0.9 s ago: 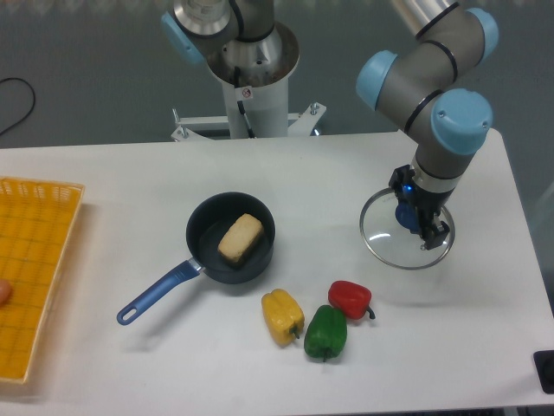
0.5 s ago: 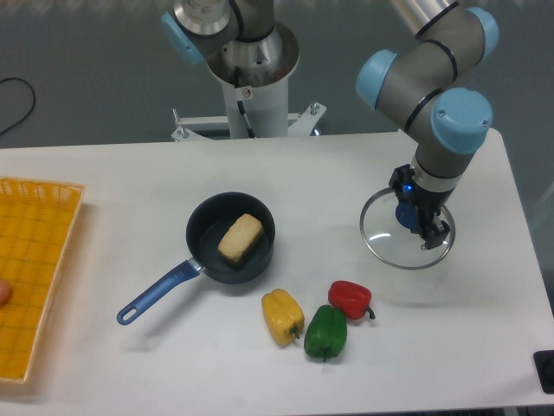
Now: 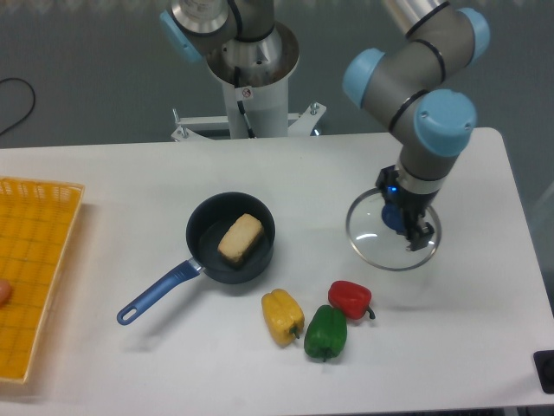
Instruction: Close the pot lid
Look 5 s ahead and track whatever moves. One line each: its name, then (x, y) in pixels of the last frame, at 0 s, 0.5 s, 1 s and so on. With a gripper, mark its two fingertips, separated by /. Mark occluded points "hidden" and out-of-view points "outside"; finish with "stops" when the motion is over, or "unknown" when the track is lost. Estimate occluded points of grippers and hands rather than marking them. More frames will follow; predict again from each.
glass lid with blue knob: (393, 229) (357, 221) (308, 226) (270, 228) (246, 224) (238, 218) (236, 224) (234, 228) (232, 229) stops
gripper: (410, 239)/(401, 223) (370, 231)/(362, 215) (324, 231)/(316, 215) (273, 239)/(265, 224) (260, 234)/(253, 220) (250, 226)/(243, 213) (249, 233)/(242, 220) (247, 238)/(240, 225) (246, 238)/(239, 225) stops

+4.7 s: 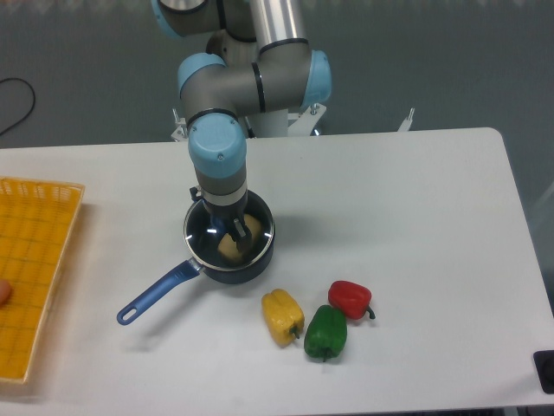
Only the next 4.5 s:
gripper: (242, 238)/(235, 225) (243, 240)/(235, 227) (243, 241)/(236, 228) (244, 241)/(236, 227) (244, 241)/(237, 227) (247, 243)/(238, 227) (248, 245)/(237, 225) (249, 246)/(236, 224) (254, 252)/(235, 217) (284, 247)/(259, 212)

